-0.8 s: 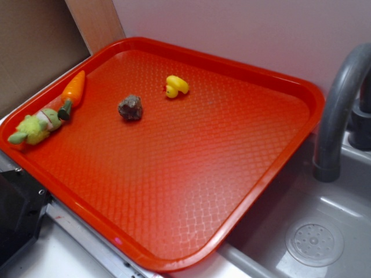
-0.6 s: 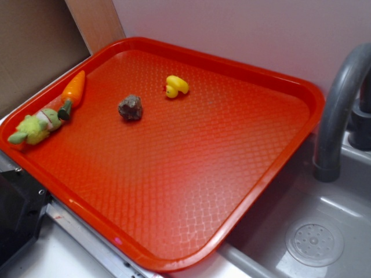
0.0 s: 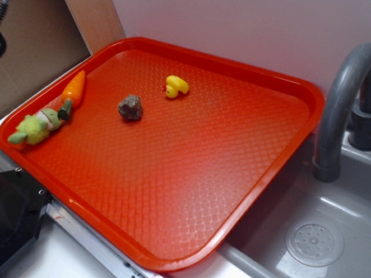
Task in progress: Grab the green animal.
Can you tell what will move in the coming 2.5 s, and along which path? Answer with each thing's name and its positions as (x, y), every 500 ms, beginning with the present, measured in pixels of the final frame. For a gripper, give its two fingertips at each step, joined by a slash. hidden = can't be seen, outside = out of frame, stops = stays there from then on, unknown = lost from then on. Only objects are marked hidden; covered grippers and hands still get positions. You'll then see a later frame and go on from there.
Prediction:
green plush animal: (36, 127) (36, 127) (36, 127) (34, 125) (29, 116) (24, 106)
robot's right gripper: outside/(3, 45) (1, 53)/(24, 70) (22, 85)/(41, 99) (37, 114)/(55, 132) (40, 119)/(58, 138) (30, 102)/(46, 117)

